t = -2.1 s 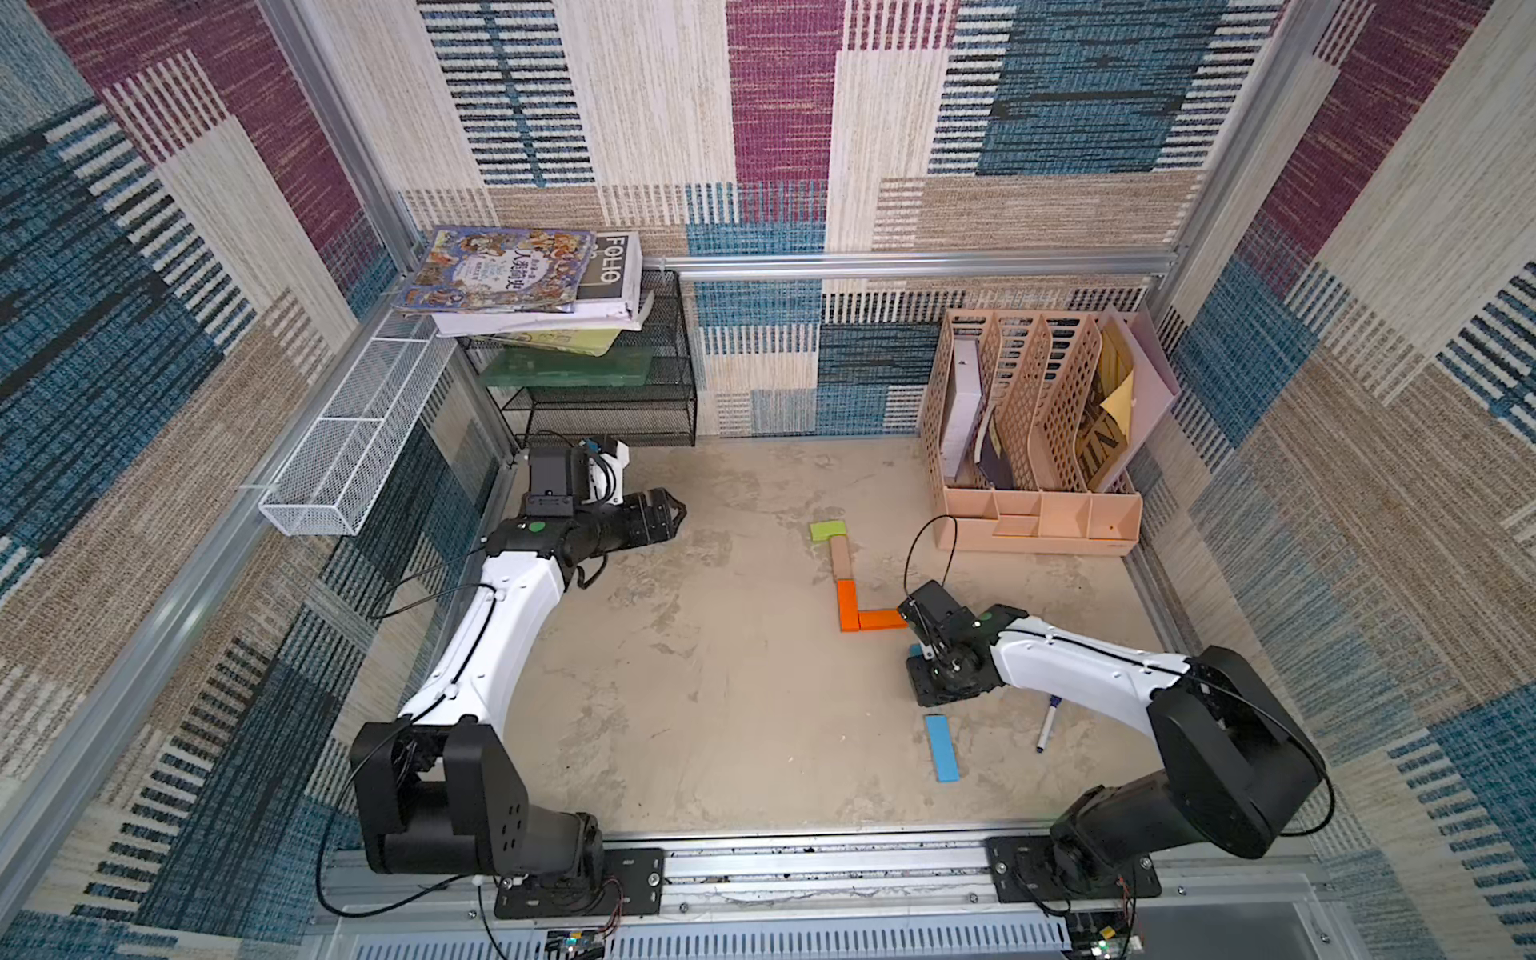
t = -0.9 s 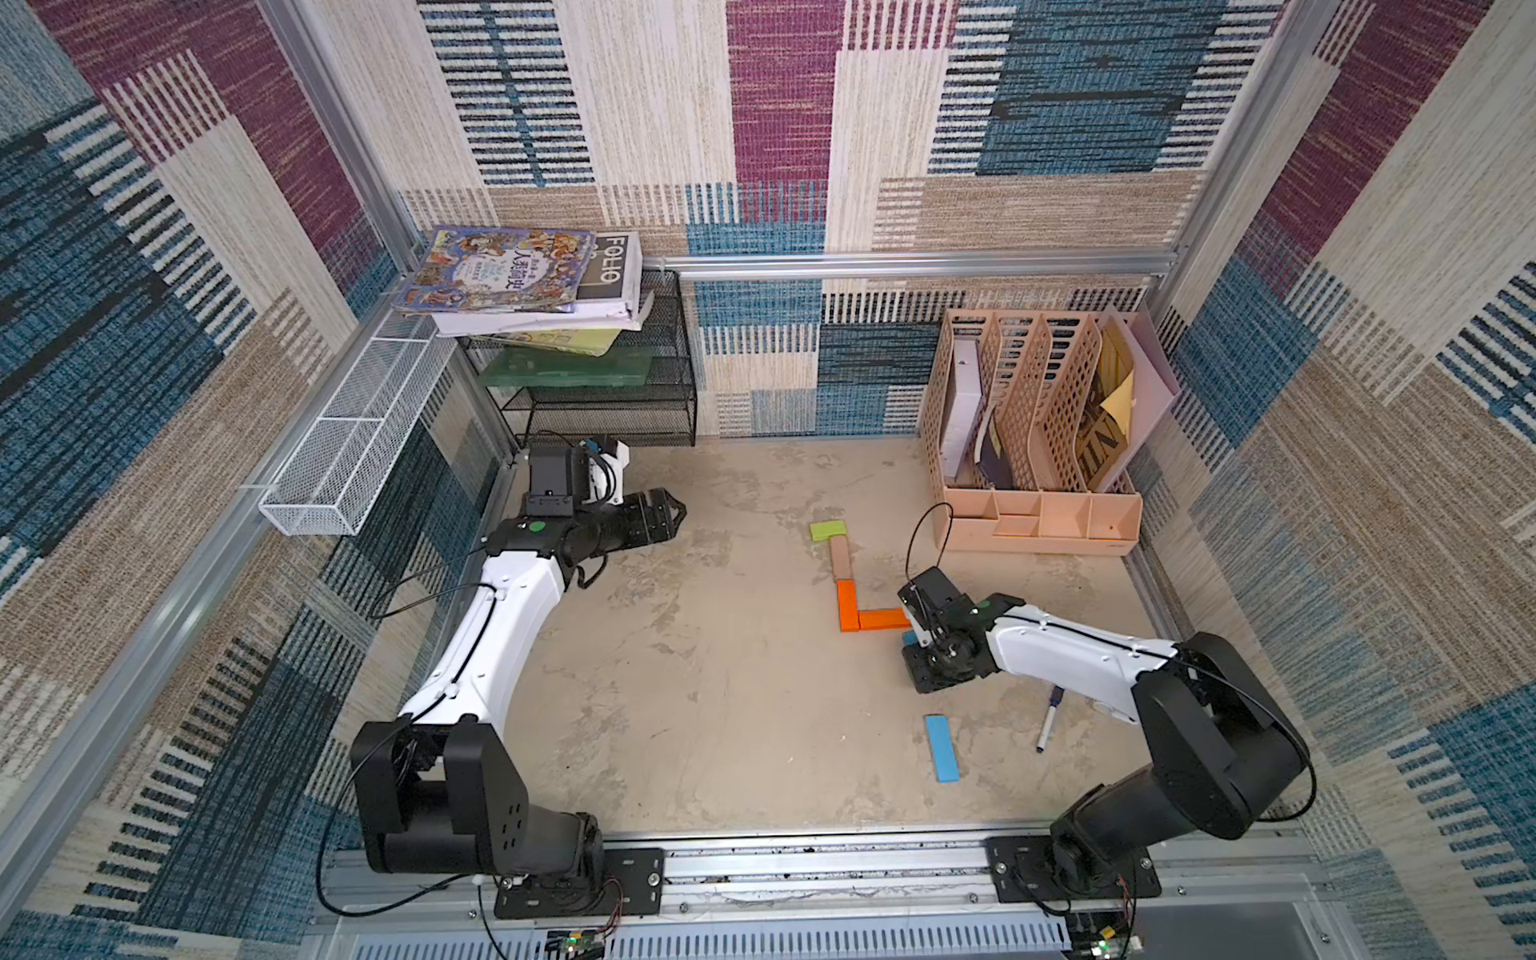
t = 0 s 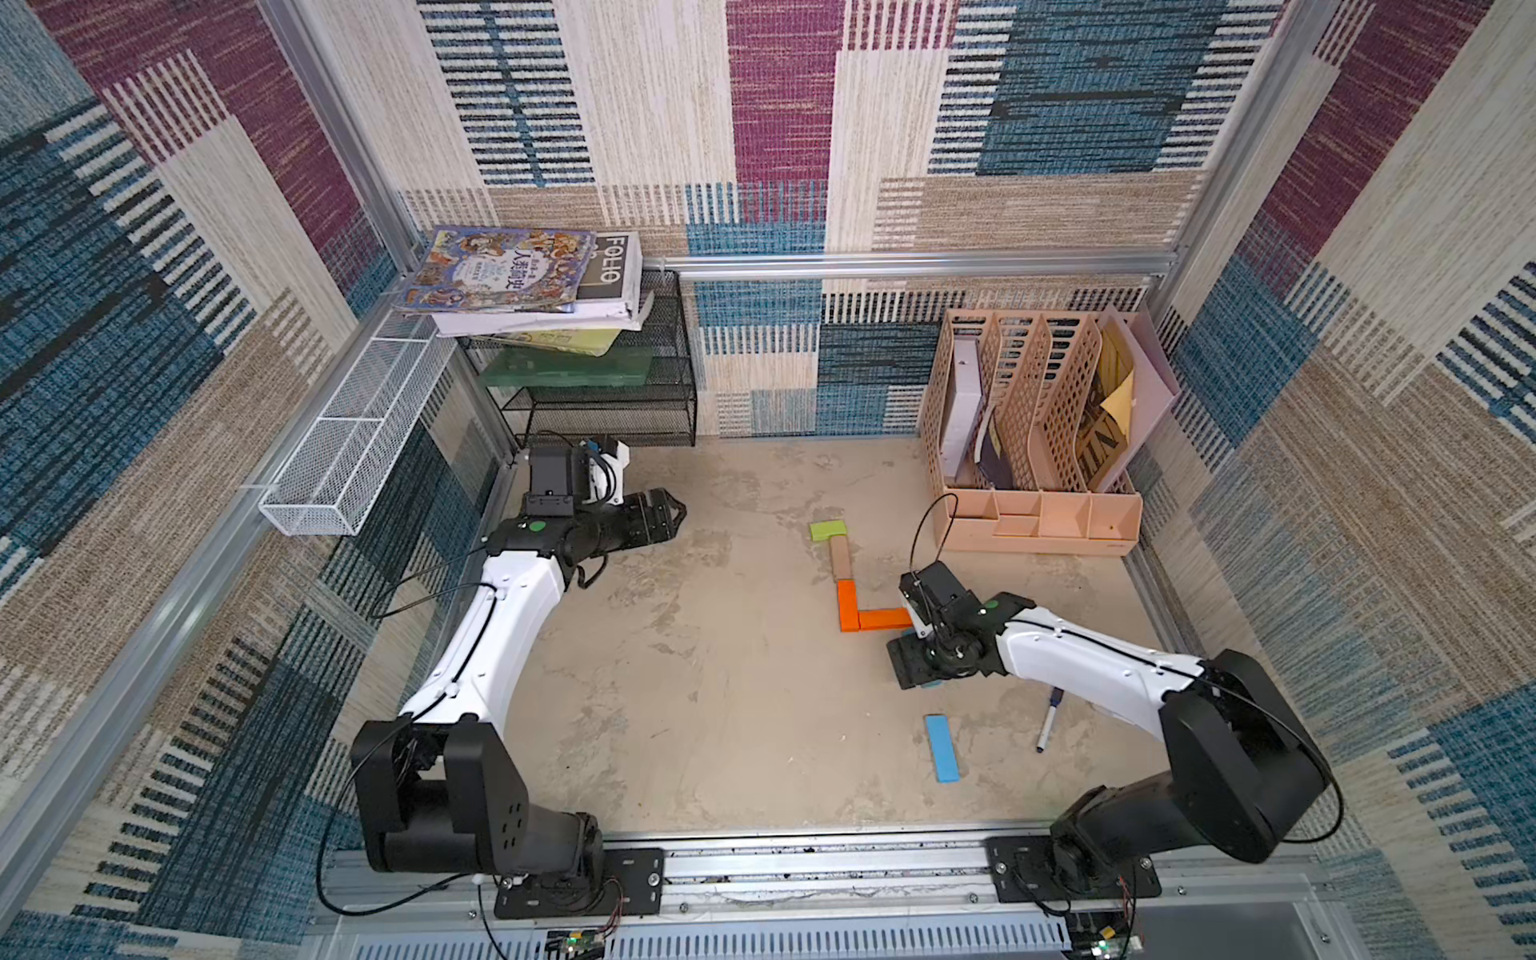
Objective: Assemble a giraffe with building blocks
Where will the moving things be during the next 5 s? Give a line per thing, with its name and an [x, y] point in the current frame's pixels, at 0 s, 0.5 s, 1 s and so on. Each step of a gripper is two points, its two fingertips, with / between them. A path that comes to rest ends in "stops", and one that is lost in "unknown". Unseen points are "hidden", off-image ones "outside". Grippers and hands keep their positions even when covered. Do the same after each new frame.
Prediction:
light blue block: [941, 746] [941, 746] [941, 746] [941, 746] hidden hidden hidden hidden hidden [835, 691] [840, 681]
robot's left gripper: [636, 522]/[685, 510] [720, 521]/[767, 519] [825, 581]/[869, 591] [890, 746]/[942, 775] [926, 751]/[981, 757] [921, 763]/[967, 764] [926, 770]/[950, 771] [877, 761]/[896, 762] [822, 712]/[845, 715] [821, 698]/[843, 703] [829, 690]/[848, 694]
robot's right gripper: [896, 668]/[944, 654] [934, 636]/[990, 628] [967, 623]/[1025, 624] [1007, 606]/[1067, 620] [1028, 603]/[1092, 626] stops

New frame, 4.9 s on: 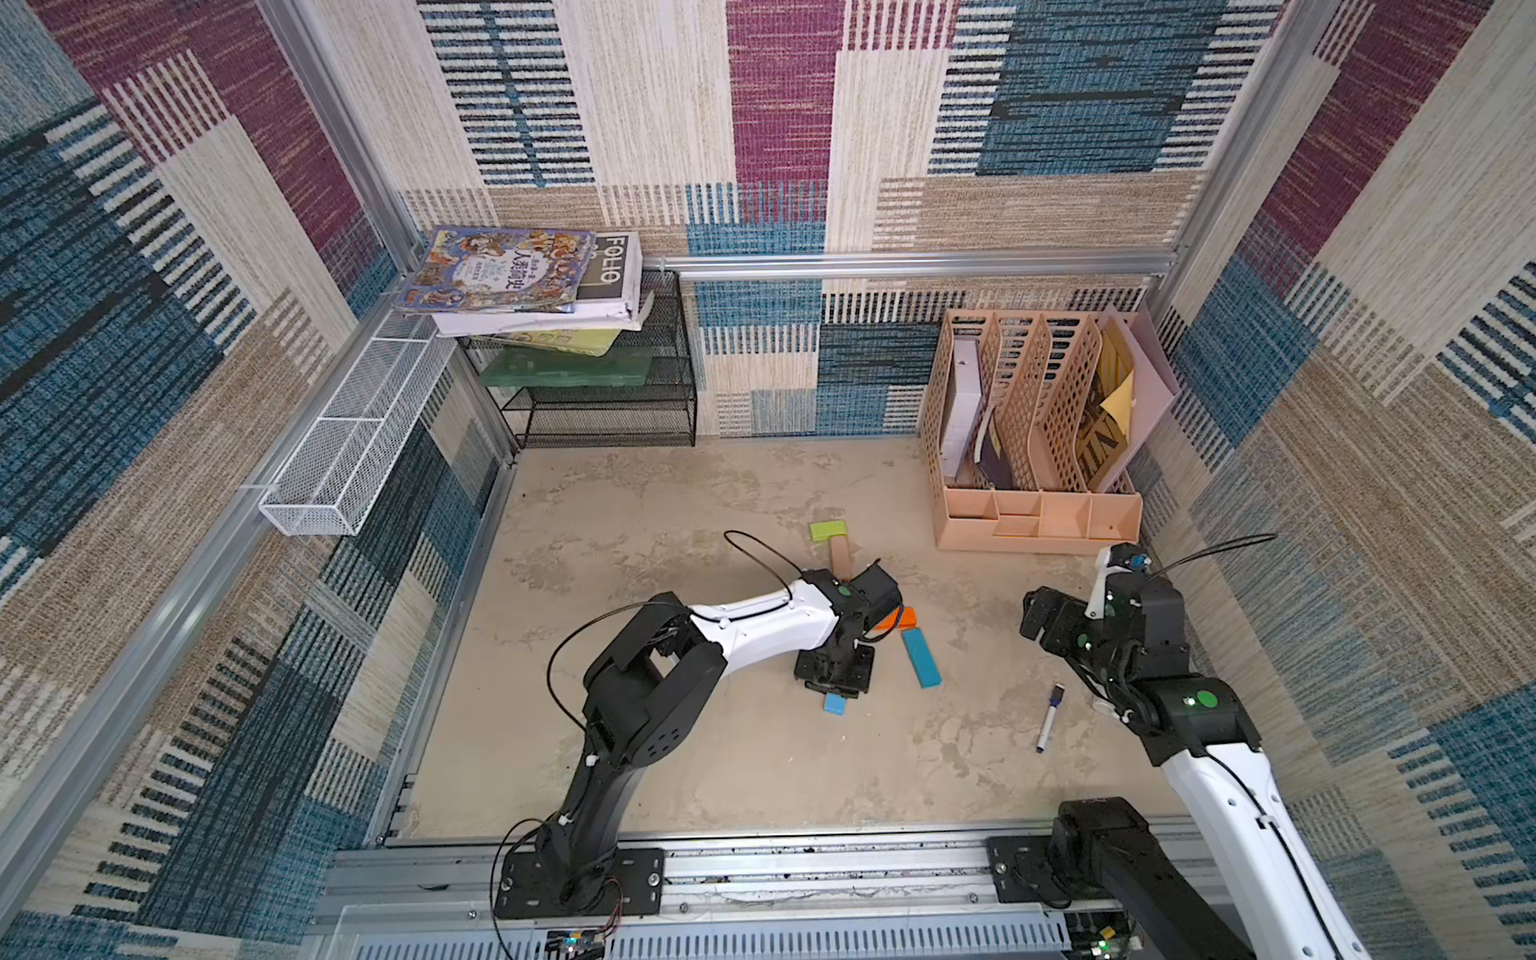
robot's left gripper: [826, 694]/[846, 698] [836, 677]/[855, 681] [837, 673]/[856, 676] [837, 671]/[856, 675] [833, 664]/[857, 668] [833, 663]/[856, 667] [837, 654]/[870, 661] [707, 592]/[767, 590] [555, 565]/[617, 539] [575, 602]/[621, 578] [583, 582]/[631, 572]
robot's right gripper: [1028, 597]/[1090, 620] [1028, 596]/[1090, 619] [1027, 596]/[1089, 619] [1026, 597]/[1088, 619] [1026, 597]/[1088, 619] [1026, 597]/[1087, 619] [1023, 597]/[1085, 618] [981, 601]/[1040, 612] [1011, 537]/[1076, 549] [1016, 586]/[1078, 594] [1011, 580]/[1073, 587]

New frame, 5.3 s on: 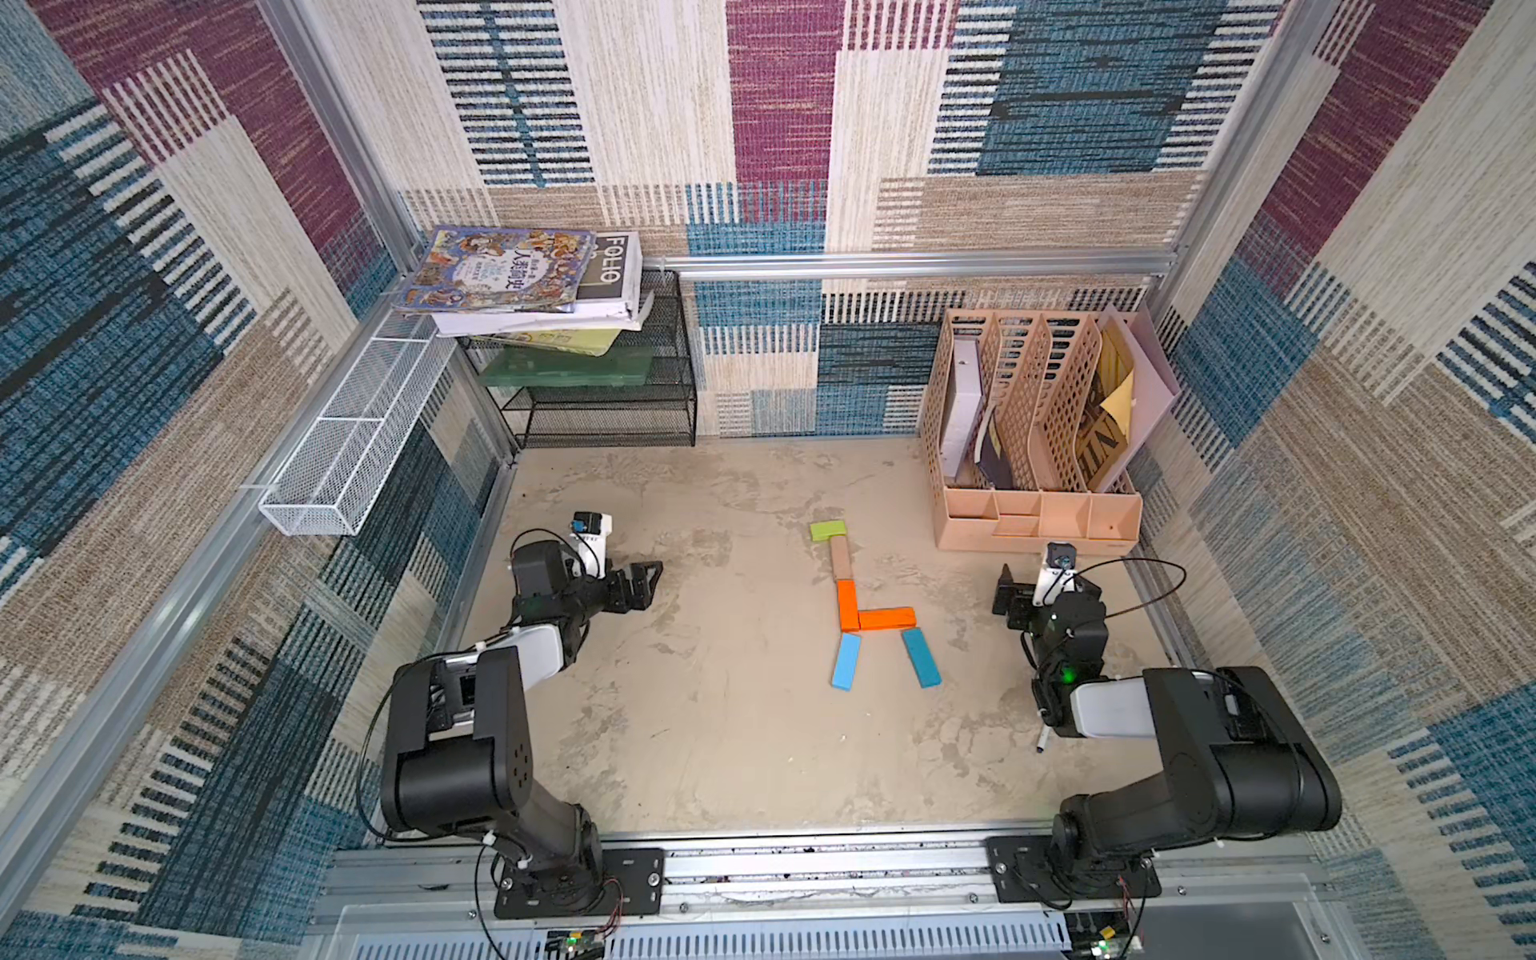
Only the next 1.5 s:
robot's left gripper: [613, 563]/[660, 567] [617, 600]/[668, 607] [598, 574]/[654, 576] [597, 574]/[653, 576]

